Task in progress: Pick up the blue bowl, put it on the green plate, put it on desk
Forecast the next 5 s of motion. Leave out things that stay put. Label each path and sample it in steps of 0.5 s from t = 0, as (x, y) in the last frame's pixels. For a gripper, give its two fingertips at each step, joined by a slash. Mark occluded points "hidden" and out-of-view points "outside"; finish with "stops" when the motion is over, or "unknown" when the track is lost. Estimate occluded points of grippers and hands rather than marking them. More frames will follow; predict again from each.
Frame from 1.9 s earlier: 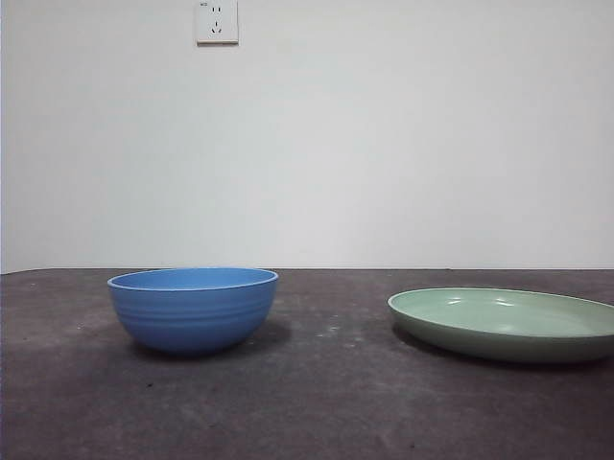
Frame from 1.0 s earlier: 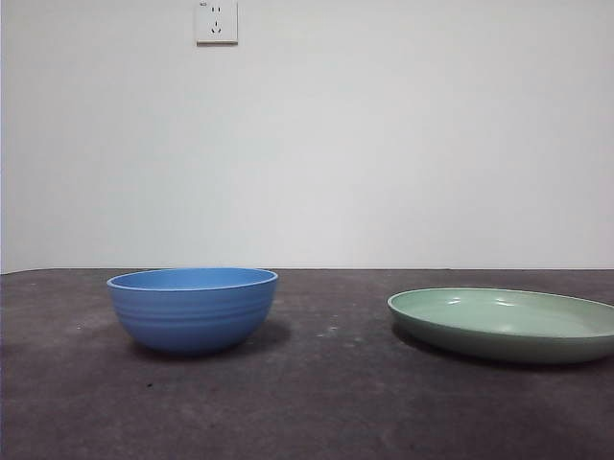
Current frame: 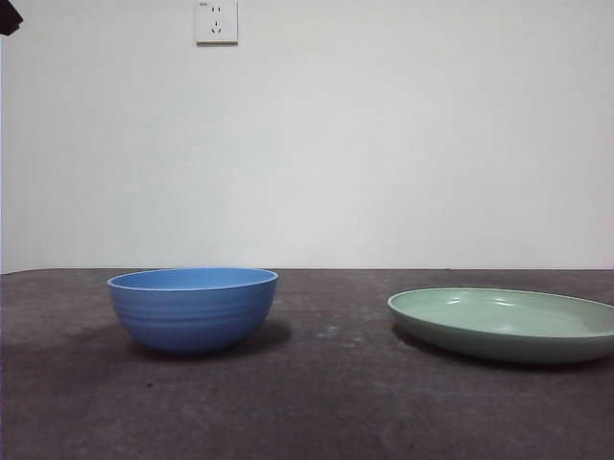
blue bowl: (193, 310) (193, 310) (193, 310) (193, 310) (193, 310) (193, 310) (193, 310) (193, 303) (234, 231) (344, 155) (436, 198)
left gripper: (11, 33)/(21, 22) outside (7, 93)/(64, 7) (46, 115)/(112, 54) (80, 191)/(153, 160) (95, 274)/(170, 257) (113, 301)/(152, 292) (120, 292)/(142, 289) (162, 219)/(178, 217) (267, 158)/(282, 154) (359, 203)/(372, 197)

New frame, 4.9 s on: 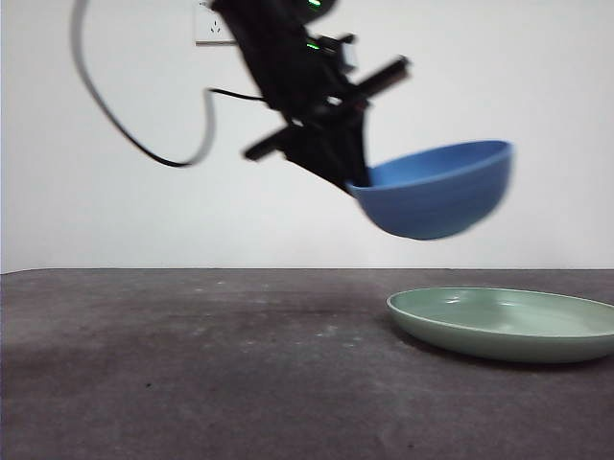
blue bowl: (432, 191) (469, 249) (493, 292) (494, 300) stops
left gripper: (355, 196)/(367, 191) (392, 249)/(404, 246) (415, 287)/(436, 279) (392, 223)/(428, 207) outside (178, 26)/(194, 0) (166, 32)/(183, 0) (153, 37)/(173, 0) stops
right gripper: outside outside outside outside outside outside outside outside (602, 217)/(612, 235) (588, 289)/(612, 307) (586, 321)/(612, 331)

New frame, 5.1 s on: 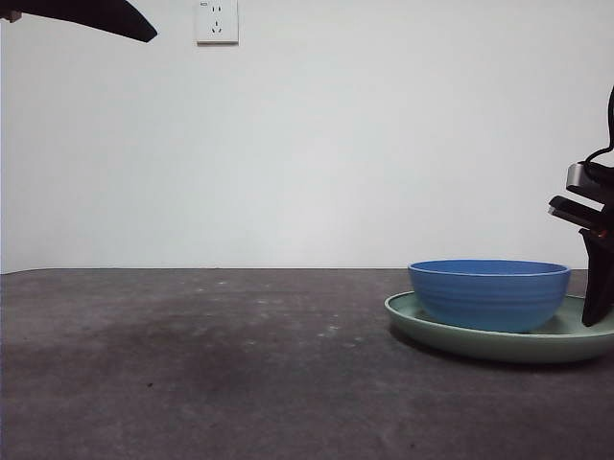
blue bowl: (489, 300) (458, 215) (337, 191) (279, 272) (282, 300) stops
green plate: (506, 325) (479, 239) (353, 217) (293, 301) (294, 325) stops
left gripper: (153, 37)/(173, 0) (153, 37)/(173, 0) (153, 37)/(173, 0) (151, 39)/(171, 0) (149, 41)/(170, 0) (149, 41)/(170, 0) (149, 41)/(170, 0) (149, 41)/(170, 0) (151, 32)/(164, 0) (155, 18)/(163, 5) (155, 17)/(163, 6)
right gripper: (587, 324)/(611, 332) (559, 231)/(578, 232) (439, 211)/(455, 211) (384, 289)/(399, 289) (379, 310)/(407, 318) (405, 223)/(448, 239) (466, 54)/(509, 92) (507, 4)/(550, 16) outside outside outside

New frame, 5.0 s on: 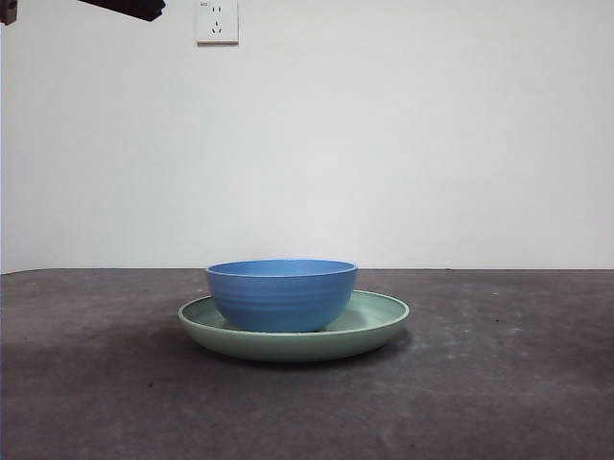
left gripper: (155, 17)/(163, 6) (136, 0)/(144, 0) outside outside outside outside outside outside outside outside outside

